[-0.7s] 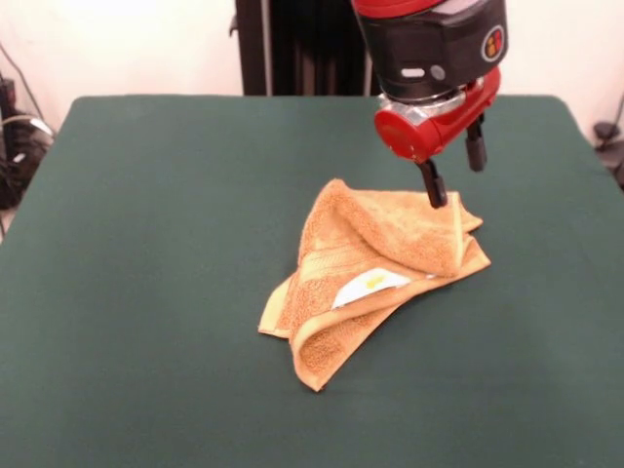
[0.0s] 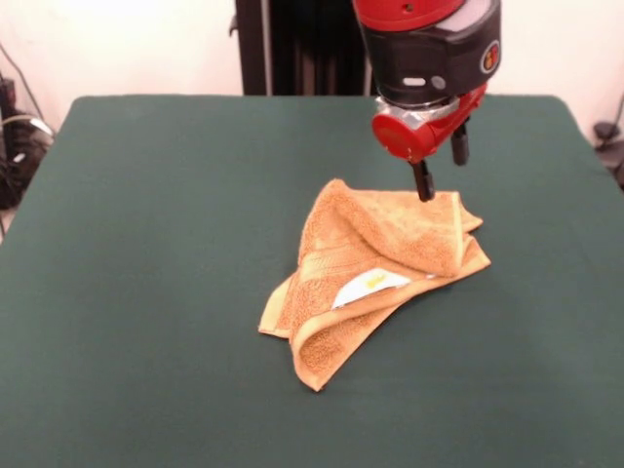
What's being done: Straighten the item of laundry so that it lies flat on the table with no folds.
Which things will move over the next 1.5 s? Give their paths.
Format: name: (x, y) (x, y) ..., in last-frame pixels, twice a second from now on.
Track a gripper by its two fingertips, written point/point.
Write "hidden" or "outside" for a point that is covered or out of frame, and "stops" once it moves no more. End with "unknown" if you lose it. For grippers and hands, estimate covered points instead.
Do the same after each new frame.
gripper: (426, 193)/(452, 166) (412, 184)/(435, 158) (388, 199)/(410, 176) (370, 215)/(391, 194)

